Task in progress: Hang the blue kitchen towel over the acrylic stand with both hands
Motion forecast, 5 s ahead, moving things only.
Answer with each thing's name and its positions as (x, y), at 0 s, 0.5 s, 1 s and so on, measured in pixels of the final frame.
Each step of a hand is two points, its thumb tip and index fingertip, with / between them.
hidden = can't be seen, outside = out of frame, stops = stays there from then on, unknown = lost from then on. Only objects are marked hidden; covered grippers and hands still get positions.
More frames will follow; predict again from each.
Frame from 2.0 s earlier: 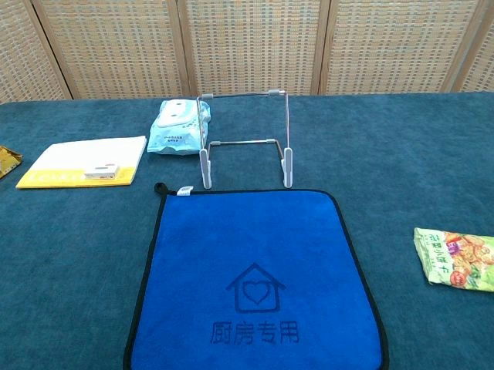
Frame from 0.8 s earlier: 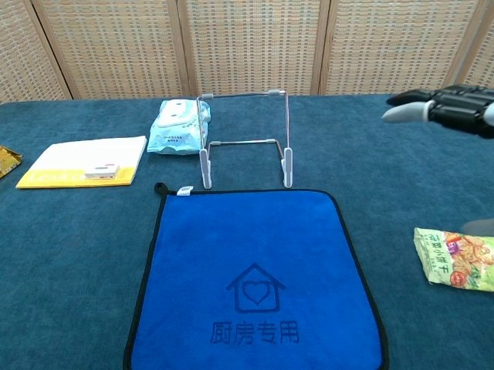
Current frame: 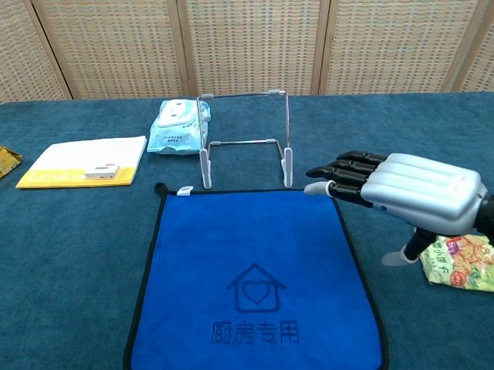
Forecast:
left robot hand: outside outside outside outside outside outside outside (29, 243)/(88, 178) (114, 255)/(174, 209) (136, 269)/(196, 227) (146, 271)/(204, 232)
right robot hand: (384, 261)/(305, 190) (378, 259)/(302, 197) (367, 257)/(289, 200) (347, 253)/(271, 195) (331, 243)/(283, 218) (325, 237)/(298, 231) (326, 237)/(310, 236) (326, 240)/(310, 239) (328, 236)/(313, 236) (329, 235)/(313, 235) (333, 237)/(317, 237)

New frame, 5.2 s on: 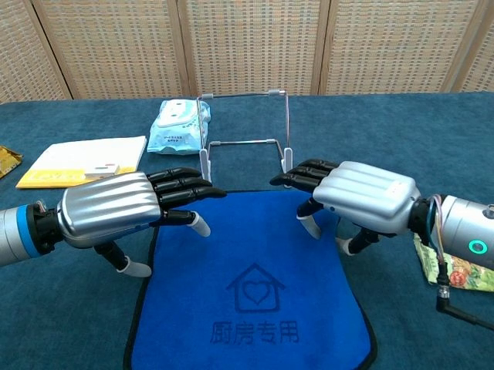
blue kitchen towel: (249, 282) (251, 282) (253, 281) (256, 280) (255, 272) (245, 224) (237, 157) (239, 105) (239, 65) (239, 78) (240, 104)
left robot hand: (150, 272)/(208, 234) (157, 264)/(204, 237) (168, 257)/(206, 239) (173, 250)/(193, 246) (171, 227)/(184, 228) (162, 161)/(176, 161) (162, 83)/(178, 81) (174, 30)/(189, 29) (172, 3)/(187, 4) (173, 22)/(186, 20) (175, 50)/(185, 47)
right robot hand: (334, 238)/(318, 237) (333, 237)/(317, 237) (338, 234)/(321, 233) (341, 234)/(325, 232) (341, 221)/(325, 218) (330, 160)/(314, 155) (314, 84)/(298, 78) (306, 31)/(292, 25) (303, 3)/(289, 1) (305, 25)/(293, 22) (309, 56)/(299, 50)

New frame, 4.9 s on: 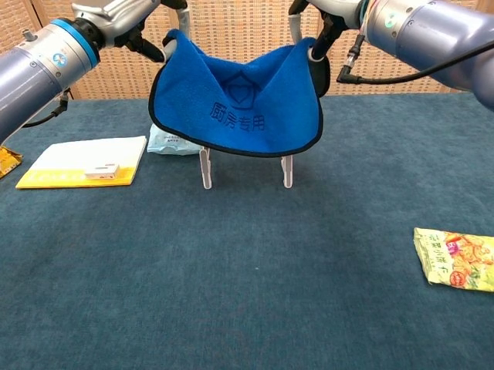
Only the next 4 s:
blue kitchen towel: (239, 99) (240, 119) (239, 126) (241, 134) stops
left robot hand: (176, 43)/(186, 40) (172, 74)/(181, 71) (166, 87)/(174, 83) (166, 95)/(175, 92) (164, 106)/(176, 88) (157, 123)/(186, 48) (114, 115)/(136, 29) (70, 111)/(83, 16) outside
right robot hand: (308, 50)/(298, 44) (312, 76)/(301, 68) (313, 85)/(303, 76) (319, 94)/(308, 86) (319, 100)/(304, 80) (320, 113)/(291, 42) (360, 106)/(333, 26) (411, 103)/(384, 16) outside

